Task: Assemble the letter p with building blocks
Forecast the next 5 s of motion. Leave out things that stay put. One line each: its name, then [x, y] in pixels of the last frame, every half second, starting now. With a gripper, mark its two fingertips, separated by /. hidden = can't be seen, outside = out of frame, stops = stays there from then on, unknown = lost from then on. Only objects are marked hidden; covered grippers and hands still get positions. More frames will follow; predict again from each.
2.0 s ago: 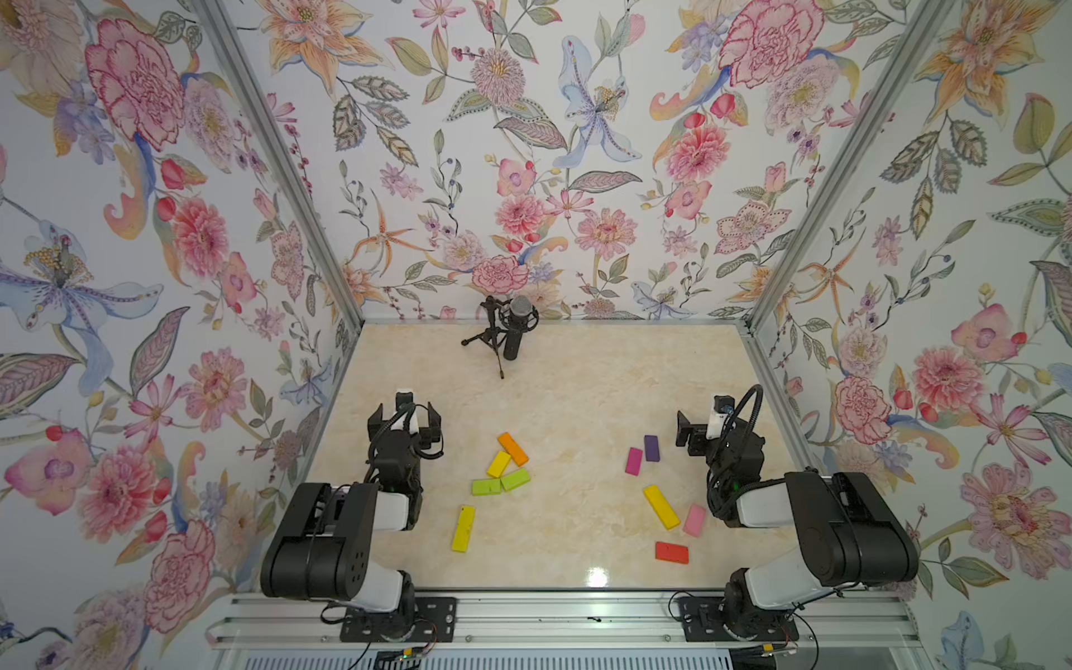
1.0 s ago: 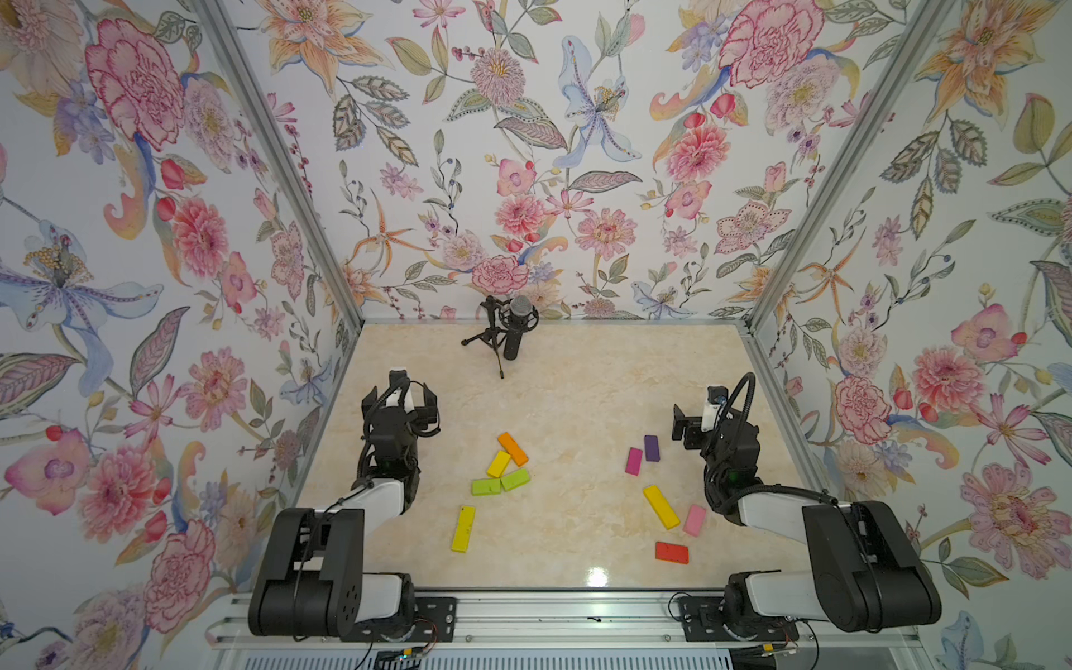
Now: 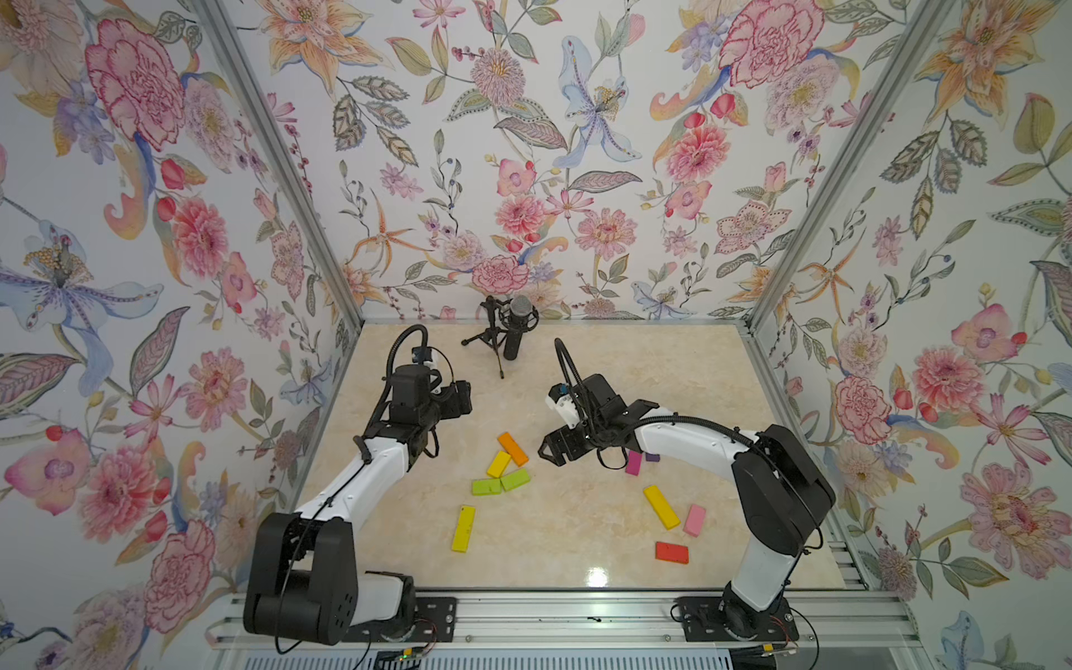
robot's left gripper: [434, 391]/[469, 386] [483, 408]/[507, 404] [493, 416]/[514, 411] [492, 423]/[513, 419] [493, 432]/[513, 428] [494, 436]/[512, 431] [498, 436]/[515, 431] [500, 436]/[515, 431] [497, 436]/[508, 433] stops
robot's right gripper: [541, 452]/[568, 438] [525, 469]/[545, 447] [517, 463]/[535, 442] [514, 457]/[530, 438] [509, 459]/[524, 439] [509, 463]/[524, 443] [525, 469]/[541, 452] [534, 451]/[547, 441] [539, 467]/[540, 466] [524, 471]/[525, 471] [531, 464]/[532, 463]

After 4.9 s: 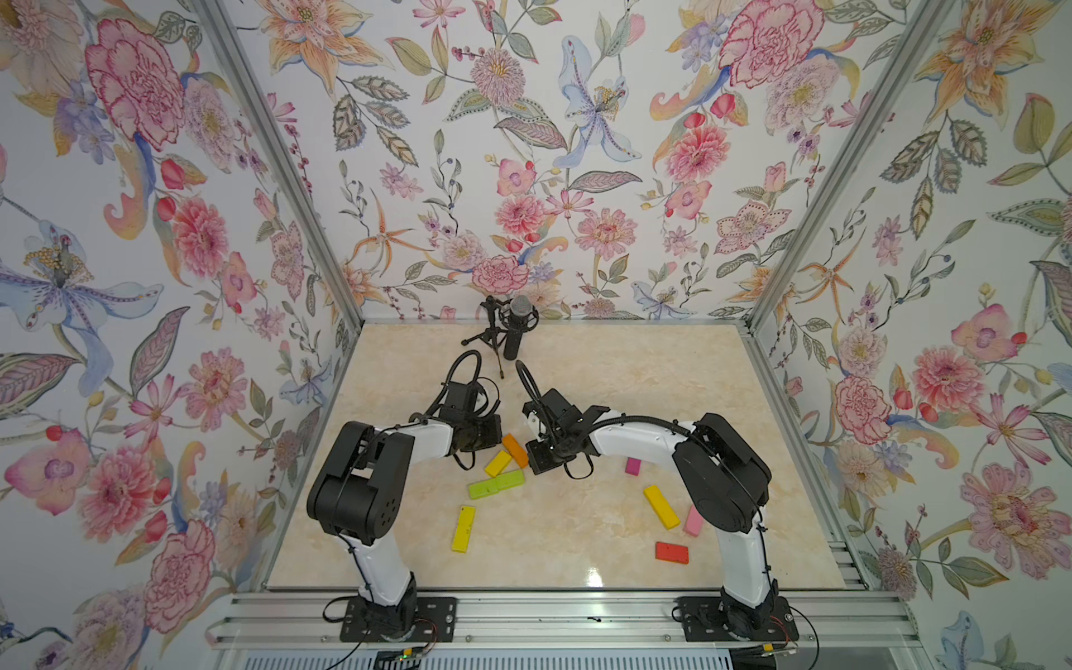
robot's left gripper: [501, 434]/[501, 434] [501, 435]/[501, 435] [501, 441]/[501, 440] [499, 410]/[500, 410] [505, 414]/[506, 414] [501, 425]/[501, 425] [496, 432]/[497, 432] [487, 434]/[496, 431] [474, 438]/[488, 433] [468, 441]/[477, 438] [469, 453]/[477, 450]

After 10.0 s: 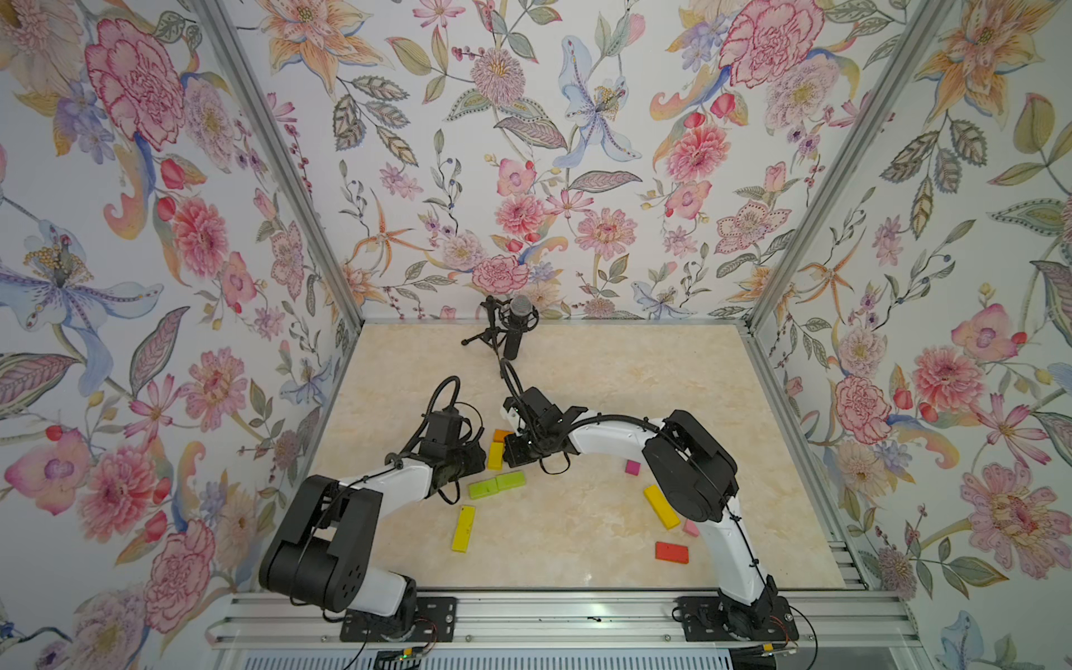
robot's left gripper: [473, 459]/[485, 456] [473, 460]/[482, 457] [479, 455]/[488, 452] [479, 455]/[488, 452] [478, 453]/[487, 450] [479, 450]/[488, 448] [474, 453]/[481, 451] [474, 457]/[480, 455] [462, 454]/[471, 451] [476, 446]/[483, 445] [496, 483]/[501, 483]
robot's right gripper: [504, 458]/[505, 458] [504, 460]/[505, 460] [503, 461]/[504, 461] [504, 460]/[505, 460] [503, 460]/[504, 460] [502, 458]/[503, 458] [504, 456]/[504, 456] [502, 455]/[503, 455] [513, 459]/[514, 459] [529, 474]/[530, 474] [527, 477]/[528, 477]

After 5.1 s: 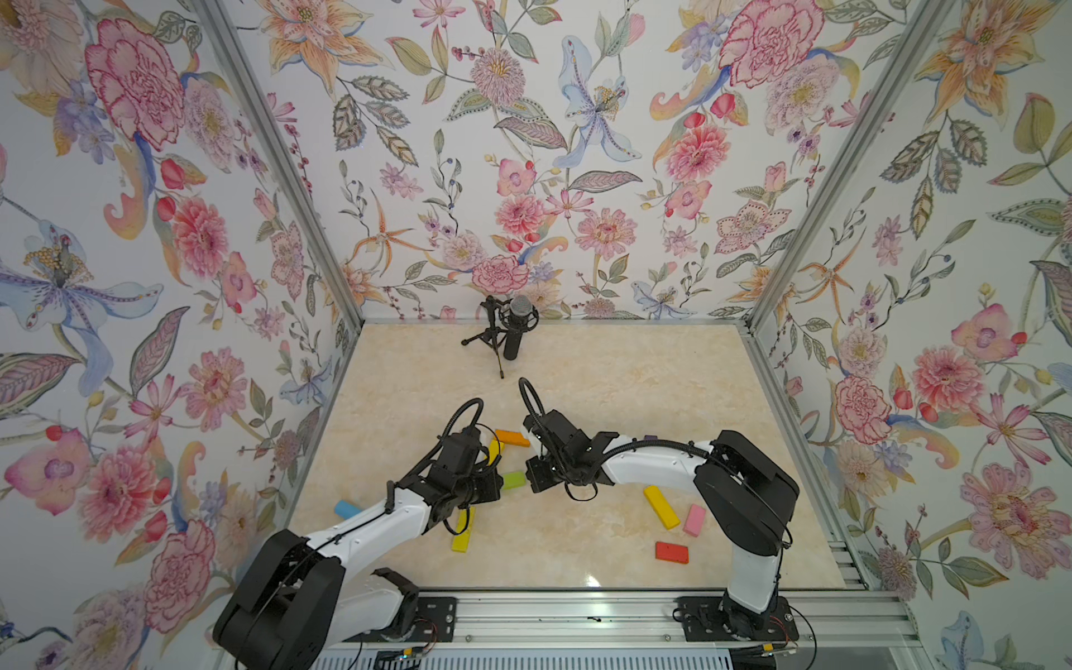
robot's left gripper: [497, 483]/[503, 482] [497, 477]/[504, 476] [502, 477]/[509, 476] [514, 474]/[522, 473] [507, 464]/[515, 463] [503, 476]/[509, 476] [504, 479]/[510, 478] [502, 480]/[508, 480] [507, 481]/[509, 481] [514, 472]/[516, 472] [516, 465]/[518, 465]
robot's right gripper: [527, 476]/[528, 475] [528, 478]/[529, 478] [529, 479]/[530, 479] [536, 491]/[537, 491] [524, 504]/[524, 504] [526, 486]/[526, 486] [526, 477]/[527, 477] [530, 487]/[530, 487] [525, 489]/[525, 489] [531, 480]/[531, 480] [532, 473]/[533, 473]

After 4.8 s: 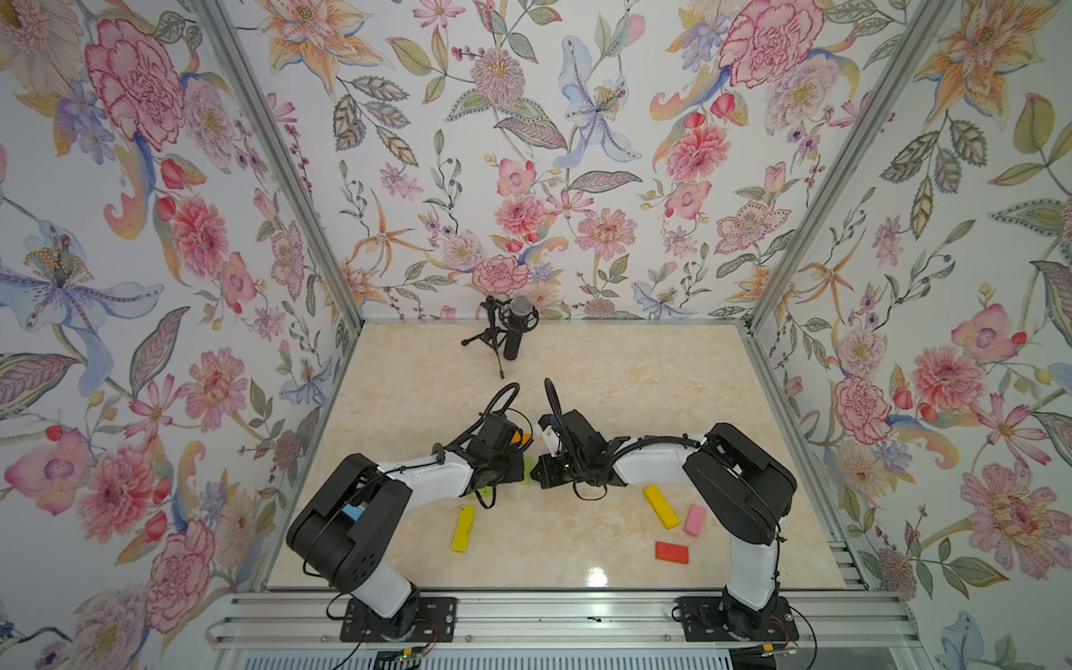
robot's left gripper: [516, 468]/[518, 468] [515, 463]/[517, 463] [512, 461]/[515, 461] [512, 458]/[515, 458] [510, 457]/[515, 457] [497, 450]/[503, 450] [497, 467]/[500, 466] [514, 478]/[514, 478] [519, 477]/[519, 477] [519, 474]/[519, 474] [518, 465]/[521, 464]
robot's right gripper: [532, 476]/[533, 476] [531, 471]/[532, 471] [529, 468]/[530, 468] [528, 467]/[529, 467] [530, 466]/[530, 466] [529, 467]/[530, 467] [528, 468]/[528, 468] [539, 471]/[540, 471] [556, 470]/[557, 470] stops

